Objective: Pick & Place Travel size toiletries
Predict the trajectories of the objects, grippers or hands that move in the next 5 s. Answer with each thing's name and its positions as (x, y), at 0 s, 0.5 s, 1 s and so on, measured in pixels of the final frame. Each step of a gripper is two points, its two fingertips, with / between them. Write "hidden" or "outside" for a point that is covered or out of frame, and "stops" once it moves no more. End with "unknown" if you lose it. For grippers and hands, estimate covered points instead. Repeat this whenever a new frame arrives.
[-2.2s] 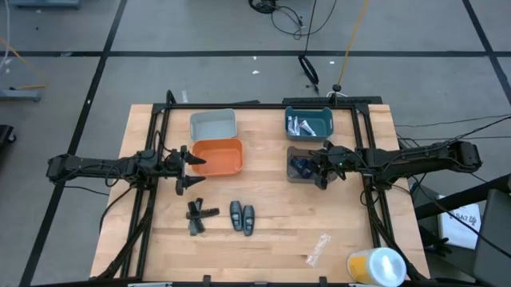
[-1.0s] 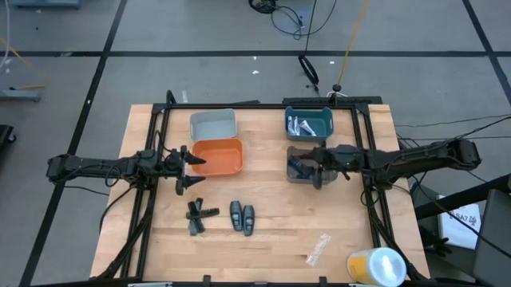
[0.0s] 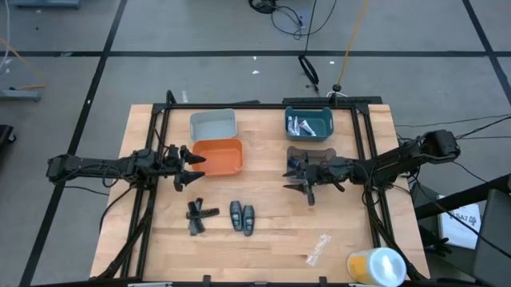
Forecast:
dark gray electric shaver: (236, 215) (236, 215) (236, 215) (236, 215) (236, 215) (236, 217) (212, 235) hidden hidden (209, 242) (212, 237)
robot's left gripper: (207, 160)/(206, 174) (207, 161)/(206, 174) (207, 161)/(206, 174) (216, 172)/(216, 187) (237, 201)/(237, 220) (237, 214)/(240, 231) (230, 209)/(232, 226) (201, 225)/(205, 243) (201, 227)/(207, 243) (203, 225)/(208, 241) (207, 228)/(209, 238)

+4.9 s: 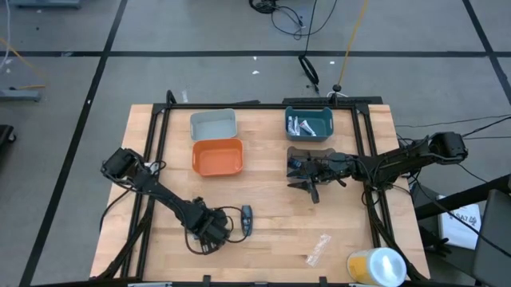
dark gray electric shaver: (209, 242) (221, 221) (228, 202) (231, 184) (231, 169) (232, 162) (230, 159) (225, 141) (211, 119) (211, 120) (214, 128)
robot's left gripper: (207, 227)/(210, 237) (227, 217)/(229, 229) (236, 195)/(238, 208) (236, 179)/(238, 190) (237, 165)/(238, 175) (237, 159)/(239, 169) (237, 157)/(238, 167) (227, 141)/(231, 149) (212, 113)/(218, 121) (209, 118)/(215, 125) (209, 124)/(215, 132)

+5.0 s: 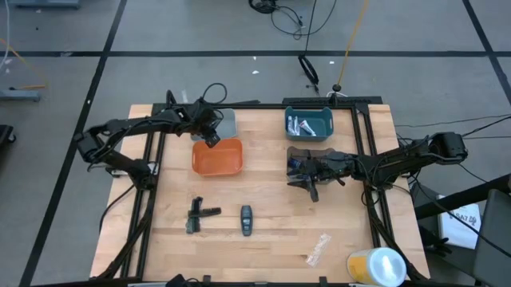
dark gray electric shaver: (247, 220) (247, 220) (247, 220) (247, 220) (250, 218) (251, 215) (249, 210) (251, 192) (272, 179) (280, 174) (281, 175)
robot's left gripper: (209, 124)/(215, 132) (208, 124)/(216, 134) (213, 129)/(220, 141) (218, 145)/(224, 160) (218, 147)/(224, 161) (217, 147)/(223, 162) (216, 149)/(222, 163) (221, 152)/(226, 167) (243, 161)/(246, 179) (264, 176)/(263, 195) (268, 166)/(270, 184)
robot's right gripper: (287, 182)/(286, 174) (286, 182)/(286, 174) (280, 187)/(280, 174) (244, 227)/(240, 215) (250, 224)/(244, 213) (255, 217)/(251, 207) (256, 216)/(253, 206) (253, 198)/(251, 187) (275, 180)/(275, 168) stops

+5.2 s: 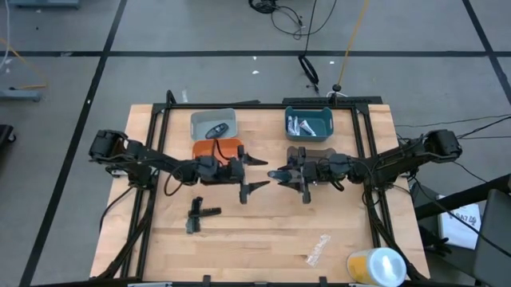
dark gray electric shaver: (281, 175) (281, 176) (280, 177) (263, 170) (241, 161) (219, 152) (218, 152) (218, 151) stops
robot's left gripper: (269, 163)/(271, 181) (285, 168)/(285, 187) (288, 172)/(288, 185) (279, 172)/(279, 182) (246, 154)/(247, 164) (227, 146)/(229, 154) stops
robot's right gripper: (279, 181)/(278, 169) (278, 181)/(277, 169) (278, 183)/(277, 171) (280, 184)/(279, 169) (290, 183)/(289, 169) (306, 176)/(305, 163) (311, 180)/(309, 168) (319, 183)/(315, 170) (326, 180)/(323, 167) stops

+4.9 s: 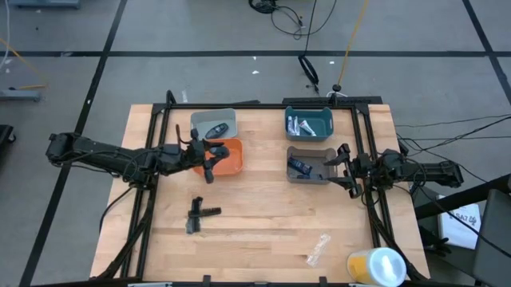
dark gray electric shaver: (217, 151) (212, 138) (204, 124) (207, 127) stops
robot's left gripper: (226, 145)/(229, 152) (219, 128)/(223, 134) (213, 116)/(217, 121) (209, 119)/(216, 125) (208, 116)/(219, 127) (213, 146)/(219, 162) (202, 192)/(204, 209) (204, 202)/(205, 219) (202, 203)/(204, 219) (201, 207)/(202, 222) (204, 209)/(205, 215)

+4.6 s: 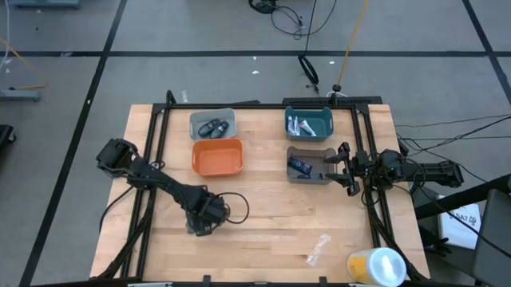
robot's left gripper: (203, 207)/(204, 220) (205, 209)/(205, 215) (205, 209)/(205, 215) (204, 209)/(204, 214) (206, 204)/(206, 210) (211, 184)/(211, 190) (216, 156)/(216, 162) (218, 153)/(218, 158) (215, 151)/(217, 160) (204, 150)/(209, 163) (182, 181)/(193, 190)

